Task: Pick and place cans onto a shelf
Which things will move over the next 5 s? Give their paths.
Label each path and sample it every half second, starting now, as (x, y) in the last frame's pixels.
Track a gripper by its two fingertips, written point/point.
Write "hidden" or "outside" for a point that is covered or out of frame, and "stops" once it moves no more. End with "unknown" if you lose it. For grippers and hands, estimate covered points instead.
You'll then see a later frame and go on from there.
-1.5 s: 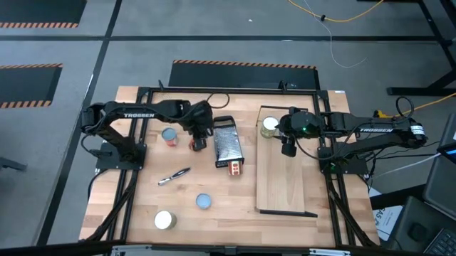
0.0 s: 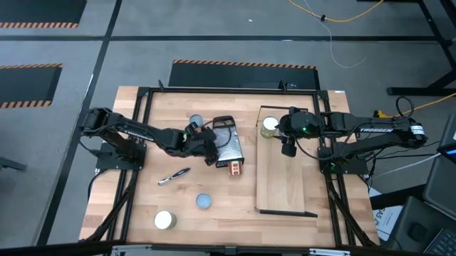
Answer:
orange can with silver lid: hidden hidden hidden hidden (207, 145) (207, 145) (207, 145) (207, 144) (206, 144) (208, 143) (228, 143)
robot's left gripper: (212, 140)/(212, 140) (212, 144)/(212, 144) (212, 143)/(214, 145) (215, 142)/(217, 145) (196, 129)/(197, 133) (191, 128)/(192, 132) stops
robot's right gripper: (274, 137)/(275, 128) (274, 137)/(276, 128) (274, 137)/(275, 128) (264, 137)/(265, 127) (235, 140)/(234, 130) (209, 150)/(208, 143) (205, 154)/(203, 147) (205, 152)/(204, 145) (205, 149)/(205, 148) (207, 148)/(207, 148) (226, 146)/(226, 146)

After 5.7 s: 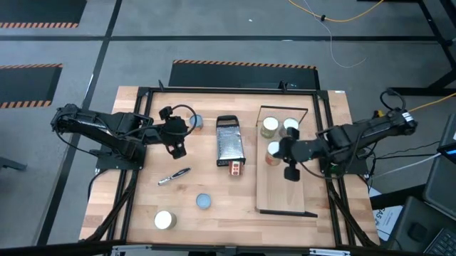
orange can with silver lid: (274, 154) (286, 150) stops
robot's left gripper: (189, 128)/(191, 132) (190, 128)/(191, 132) (190, 128)/(191, 132) (190, 128)/(191, 132) (190, 128)/(191, 132) (190, 141)/(191, 145) (180, 191)/(180, 195) (160, 224)/(160, 228) stops
robot's right gripper: (274, 156)/(274, 156) (286, 153)/(286, 153) (288, 152)/(288, 152) (287, 153)/(288, 152) (287, 155)/(288, 150) (283, 151)/(283, 146) (273, 159)/(273, 154) (265, 164)/(265, 159) stops

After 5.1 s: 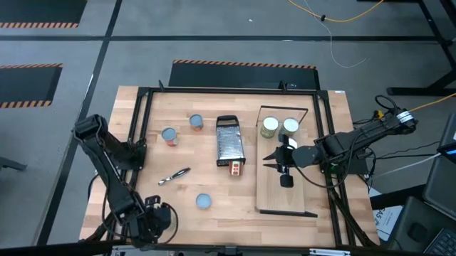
green can with silver lid: (165, 220) (171, 218) (175, 204) (174, 201) (189, 195) (204, 188) (219, 182) (224, 186) stops
robot's left gripper: (162, 225)/(161, 231) (169, 218)/(169, 224) (173, 206)/(173, 211) (174, 208)/(174, 208) (175, 209)/(175, 209) (191, 199)/(191, 199) (216, 189)/(216, 189) (225, 195)/(225, 195) (226, 193)/(226, 195) (228, 193)/(228, 196) (222, 176)/(221, 180)
robot's right gripper: (264, 165)/(264, 160) (264, 165)/(264, 160) (264, 165)/(264, 160) (264, 165)/(264, 160) (266, 163)/(266, 158) (268, 161)/(268, 156) (268, 161)/(268, 156) (267, 162)/(267, 157) (267, 162)/(266, 157) (265, 162)/(265, 156) (248, 178)/(247, 172)

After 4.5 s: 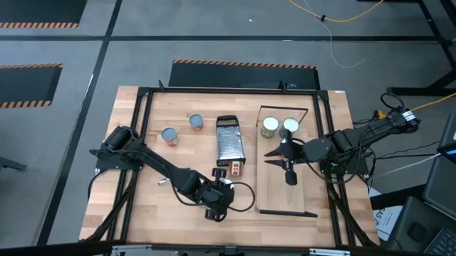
green can with silver lid: (226, 188) (226, 188) (226, 188) (226, 188) (226, 188) (226, 188) (226, 187) (231, 183) (252, 166) (266, 152) (268, 150)
robot's left gripper: (228, 193)/(228, 196) (222, 176)/(221, 180) (195, 166)/(195, 170) (196, 175)/(196, 178) stops
robot's right gripper: (265, 162)/(265, 156) (248, 178)/(247, 172) (229, 194)/(227, 188) (221, 199)/(220, 194) (228, 197)/(226, 192) (228, 196)/(226, 191) (228, 194)/(227, 193) (232, 191)/(232, 191) (257, 173)/(257, 173) (269, 159)/(269, 159) (268, 155)/(268, 155)

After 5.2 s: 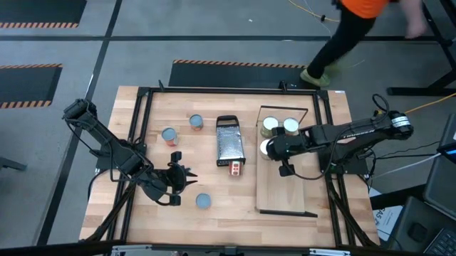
robot's left gripper: (198, 177)/(198, 181) (198, 177)/(198, 181) (198, 177)/(198, 181) (198, 177)/(198, 181) (200, 174)/(200, 178) (200, 148)/(201, 151) (177, 132)/(179, 134) (176, 133)/(179, 135) (173, 135)/(175, 137) (171, 135)/(174, 137) (178, 141)/(178, 141)
robot's right gripper: (269, 155)/(269, 155) (270, 156)/(269, 155) (270, 156)/(270, 154) (271, 157)/(270, 152) (270, 157)/(268, 149) (259, 152)/(257, 144) stops

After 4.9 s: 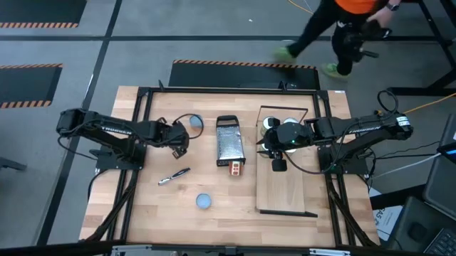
robot's left gripper: (176, 139)/(176, 139) (192, 158)/(192, 158) (204, 184)/(204, 185) (202, 191)/(201, 191) (204, 193)/(204, 193) (214, 191)/(214, 191) (216, 188)/(215, 190) (218, 186)/(215, 189) (207, 178)/(205, 183) (194, 179)/(192, 184) (194, 178)/(192, 183)
robot's right gripper: (258, 152)/(257, 144) (252, 153)/(251, 145) (233, 172)/(229, 164) (222, 180)/(218, 173) (219, 182)/(216, 175) (227, 184)/(223, 178) (228, 185)/(225, 178) (228, 185)/(225, 178) (225, 184)/(221, 178) (224, 189)/(220, 184) (224, 190)/(220, 185)

